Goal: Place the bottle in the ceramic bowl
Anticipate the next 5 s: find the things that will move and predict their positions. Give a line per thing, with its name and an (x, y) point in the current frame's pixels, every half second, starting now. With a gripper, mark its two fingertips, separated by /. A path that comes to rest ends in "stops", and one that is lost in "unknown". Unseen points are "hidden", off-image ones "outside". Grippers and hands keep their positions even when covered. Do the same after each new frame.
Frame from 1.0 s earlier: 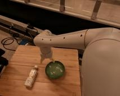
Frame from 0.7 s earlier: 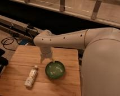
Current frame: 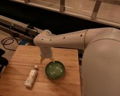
robot's right gripper: (42, 63)/(54, 62) (42, 63)/(54, 62) (43, 63)/(54, 62) (40, 61)/(52, 60) (32, 60)/(44, 59) (32, 60)/(44, 59) (27, 66)/(39, 63) (24, 67)/(37, 65) (24, 69)/(36, 66) (26, 74)/(38, 71) (24, 78)/(36, 75)

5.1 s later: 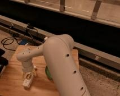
plastic bottle with white label: (30, 78) (30, 78) (30, 78) (30, 75) (32, 69) (34, 66) (43, 67) (46, 67) (50, 66) (57, 65) (58, 65)
robot's right gripper: (24, 78)/(35, 76) (25, 79)/(35, 77) (29, 78)/(31, 78) (31, 74)/(31, 74) (31, 69)/(32, 69) (34, 67)/(35, 67) (43, 66)/(44, 66) (45, 67)/(46, 67) (50, 65)/(51, 65) (58, 64)/(59, 64) (56, 63)/(61, 65)

